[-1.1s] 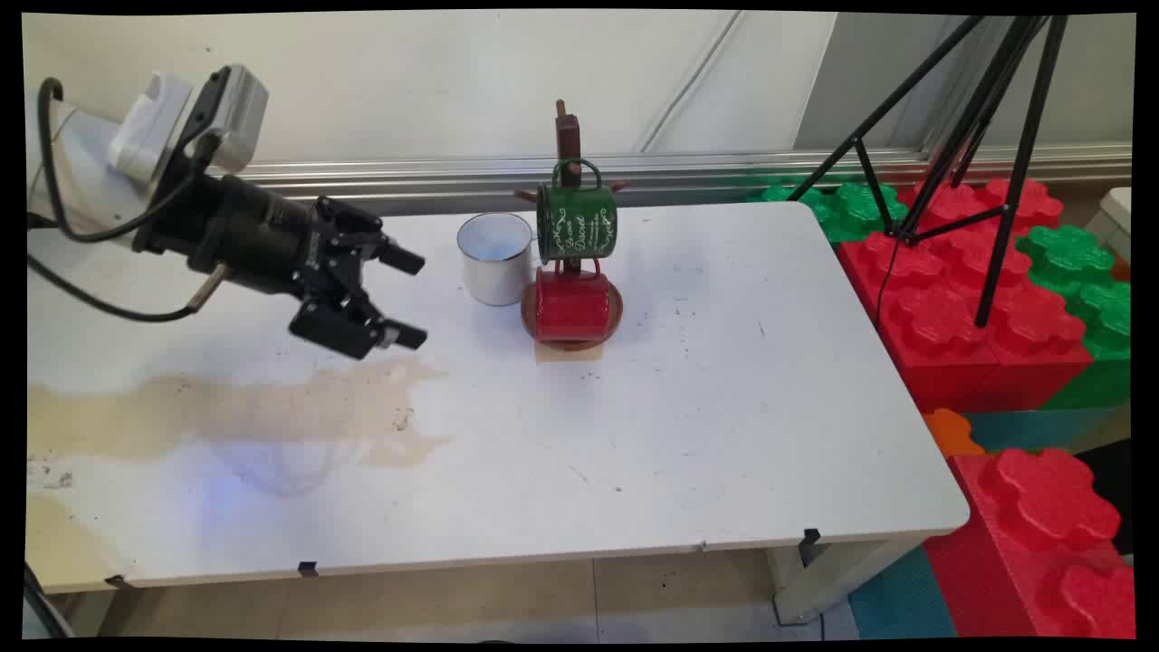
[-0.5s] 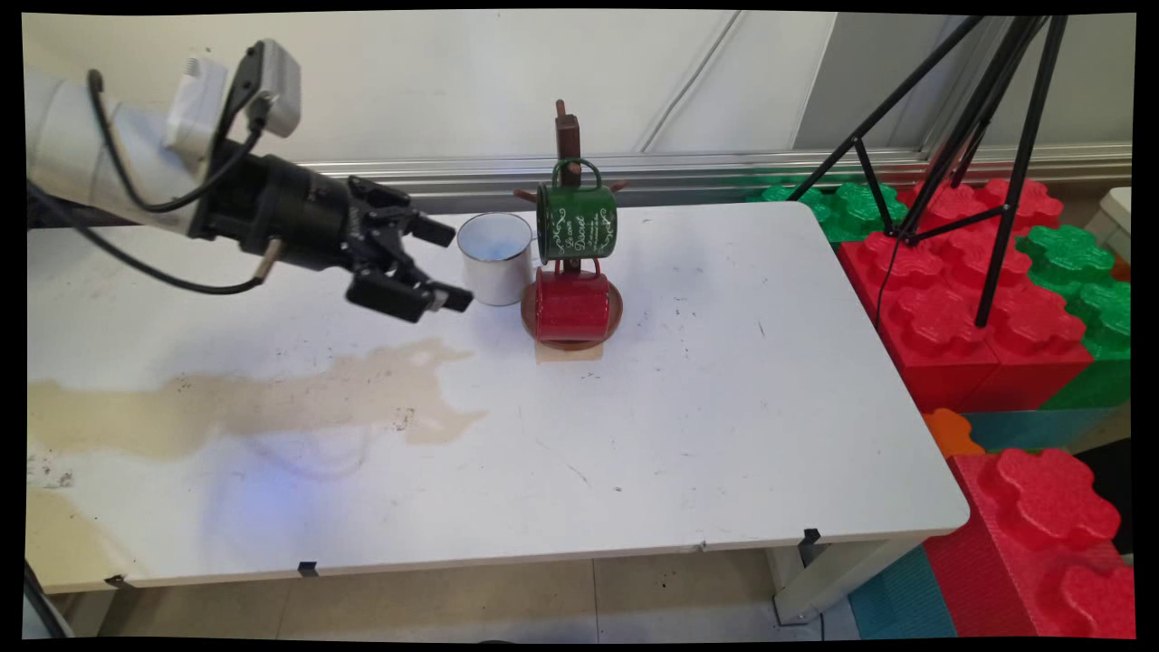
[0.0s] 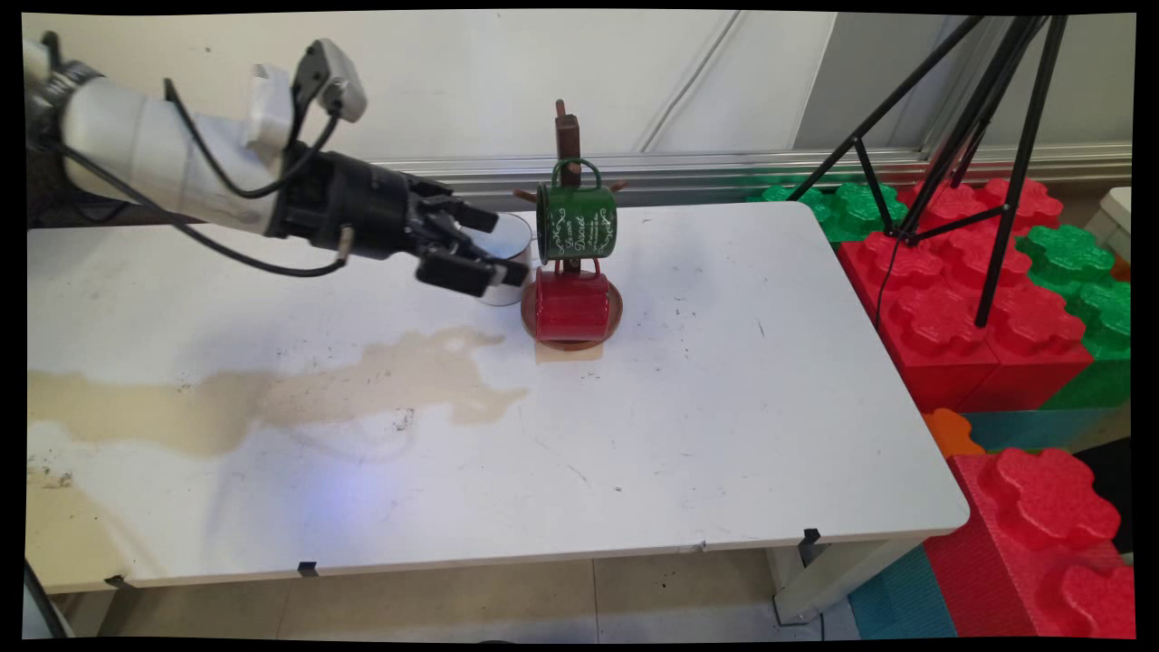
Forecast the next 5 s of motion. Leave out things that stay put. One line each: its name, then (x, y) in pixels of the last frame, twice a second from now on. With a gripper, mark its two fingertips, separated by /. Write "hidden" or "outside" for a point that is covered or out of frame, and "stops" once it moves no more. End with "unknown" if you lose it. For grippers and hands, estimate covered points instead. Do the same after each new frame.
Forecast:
green patterned mug: (578, 217) (578, 217) (578, 217) (578, 217) (578, 216) (578, 216) (579, 213) (574, 233) (554, 279) (512, 308) (455, 337)
black robot gripper: (496, 223)/(527, 275) (542, 218)/(576, 265) (563, 217)/(598, 262) (572, 222)/(603, 258) (576, 229)/(596, 253) (579, 237)/(589, 248) (579, 235)/(588, 247) (573, 257)/(580, 270) (548, 307)/(551, 319) (499, 338)/(500, 351) (442, 366)/(438, 379)

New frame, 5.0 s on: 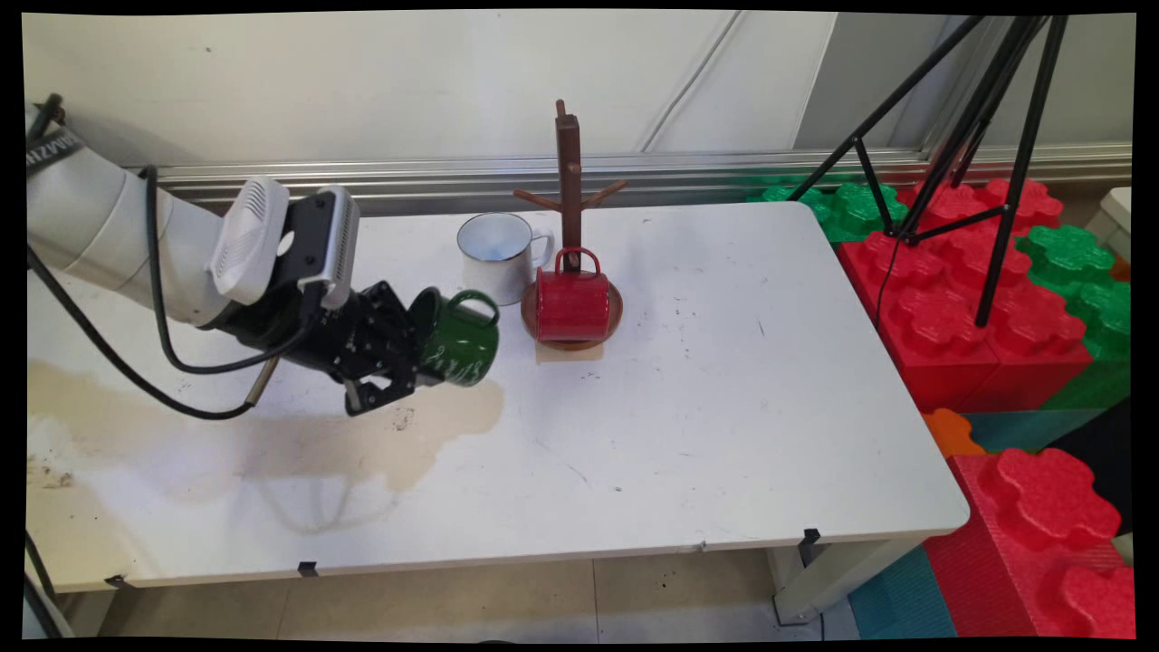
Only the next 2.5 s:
green patterned mug: (455, 337) (419, 380) (382, 404) (372, 411) (363, 418) (357, 424)
black robot gripper: (442, 366)/(438, 379) (407, 405)/(403, 418) (368, 427)/(362, 440) (359, 431)/(353, 443) (352, 435)/(347, 448) (350, 438)/(344, 453)

